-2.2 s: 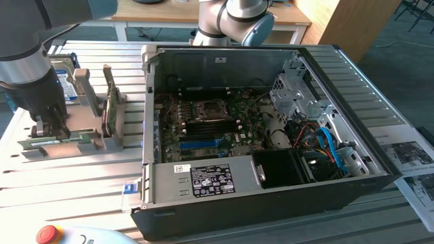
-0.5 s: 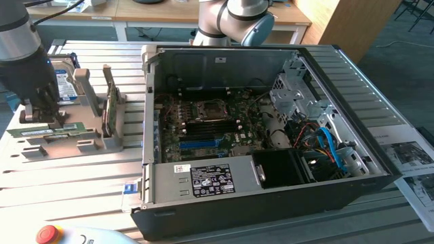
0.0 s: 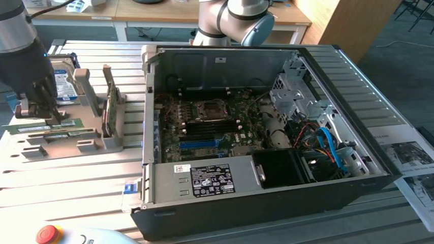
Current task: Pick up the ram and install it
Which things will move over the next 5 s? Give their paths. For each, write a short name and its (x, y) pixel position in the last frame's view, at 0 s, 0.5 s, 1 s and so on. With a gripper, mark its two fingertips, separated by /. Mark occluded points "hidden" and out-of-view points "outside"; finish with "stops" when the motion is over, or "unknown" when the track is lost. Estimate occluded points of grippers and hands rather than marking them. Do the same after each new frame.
green RAM stick: (43, 126) (40, 122) (36, 117) (33, 113) (29, 109) (26, 104) (22, 100) (18, 95) (14, 91) (11, 87) (10, 86)
gripper: (55, 122)/(55, 123) (52, 118)/(52, 118) (49, 113)/(49, 114) (46, 109)/(46, 110) (43, 105)/(43, 106) (40, 101)/(40, 102) (36, 96)/(36, 97) (32, 91)/(32, 91) (28, 86)/(28, 87) (26, 83)/(25, 84) (26, 83)/(25, 84)

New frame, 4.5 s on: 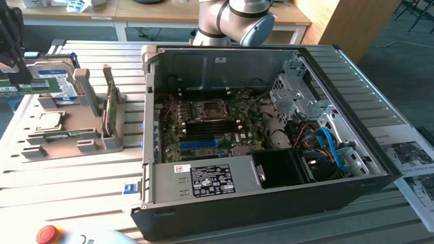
green RAM stick: (11, 87) (10, 86) (9, 85) (9, 84) (9, 84) (9, 83) (10, 83) (11, 83) (15, 83) (22, 84) (28, 84)
gripper: (26, 83)/(25, 84) (26, 83)/(25, 84) (25, 82)/(24, 83) (24, 80)/(23, 81) (24, 80)/(24, 80) (25, 79)/(24, 80) (25, 79)/(24, 80) (26, 79)/(25, 80) (30, 79)/(30, 80) (38, 80)/(37, 80) (45, 81)/(44, 81)

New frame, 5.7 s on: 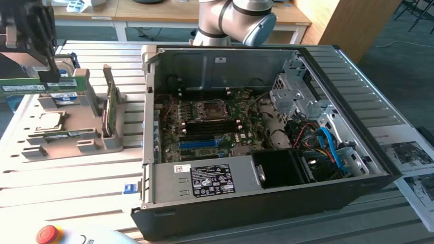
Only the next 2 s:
green RAM stick: (37, 85) (42, 86) (46, 86) (51, 86) (56, 87)
gripper: (54, 82)/(53, 82) (59, 82)/(59, 83) (60, 82)/(60, 83) (62, 82)/(62, 83) (71, 83)/(71, 83)

